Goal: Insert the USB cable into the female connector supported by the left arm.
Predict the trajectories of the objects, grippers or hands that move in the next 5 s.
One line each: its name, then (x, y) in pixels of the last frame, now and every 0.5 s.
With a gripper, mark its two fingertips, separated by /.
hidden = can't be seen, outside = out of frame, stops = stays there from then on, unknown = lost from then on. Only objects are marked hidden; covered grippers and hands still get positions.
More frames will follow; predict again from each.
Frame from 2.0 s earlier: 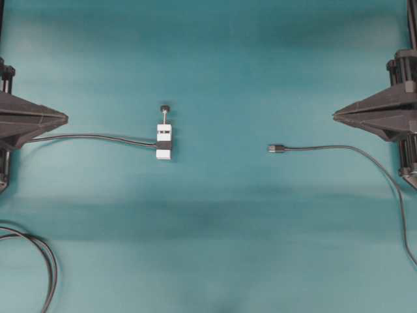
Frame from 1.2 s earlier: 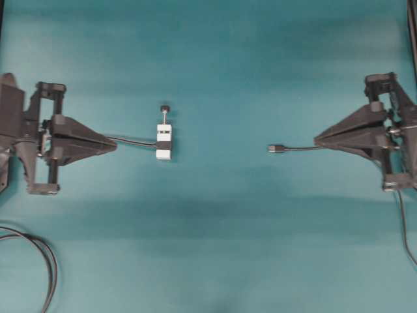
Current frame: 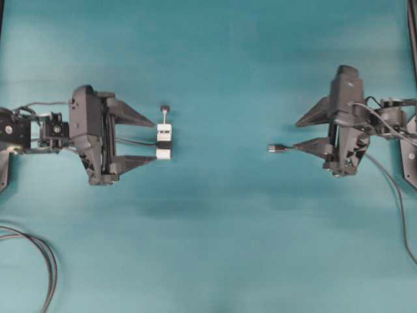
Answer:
black USB cable plug: (277, 149) (277, 149) (277, 149) (277, 149) (277, 149) (277, 149) (277, 149) (266, 153) (250, 152) (244, 151) hidden
robot's left gripper: (152, 122)/(155, 163) (136, 120)/(139, 160) (135, 117)/(138, 157) (138, 117)/(141, 157) (137, 118)/(139, 158) (137, 119)/(139, 158) (136, 118)/(139, 158) (135, 123)/(136, 162) (141, 124)/(142, 163) (154, 118)/(156, 156) (156, 116)/(159, 154)
robot's right gripper: (293, 148)/(296, 120) (281, 152)/(284, 125) (282, 153)/(286, 127) (280, 157)/(284, 130) (278, 161)/(282, 136) (281, 162)/(283, 144) (282, 160)/(284, 148) (267, 162)/(267, 150) (254, 160)/(254, 147) (240, 160)/(240, 147) (232, 159)/(232, 147)

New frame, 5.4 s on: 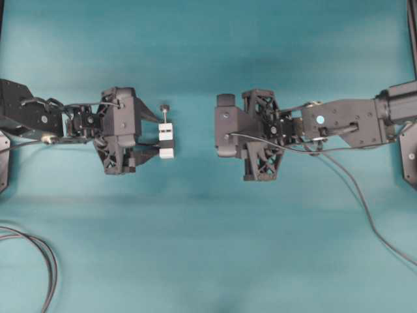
robot's right gripper: (226, 151)/(226, 139) (212, 149)/(212, 137) (199, 150)/(199, 138) (194, 154)/(195, 142) (194, 153)/(195, 141) (192, 146)/(192, 133) (188, 148)/(187, 136) (182, 150)/(181, 138) stops

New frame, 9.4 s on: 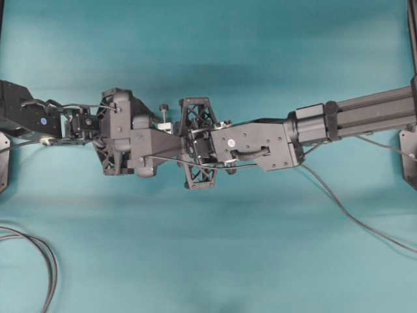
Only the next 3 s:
robot's left gripper: (157, 117)/(159, 156) (154, 119)/(156, 157) (155, 120)/(155, 158) (152, 118)/(153, 156) (148, 115)/(150, 154) (123, 112)/(127, 153) (102, 109)/(107, 151)
robot's right gripper: (175, 153)/(174, 141) (170, 154)/(169, 143) (170, 154)/(168, 143) (170, 155)/(168, 144) (179, 165)/(176, 140) (195, 161)/(193, 133) (213, 159)/(213, 130)

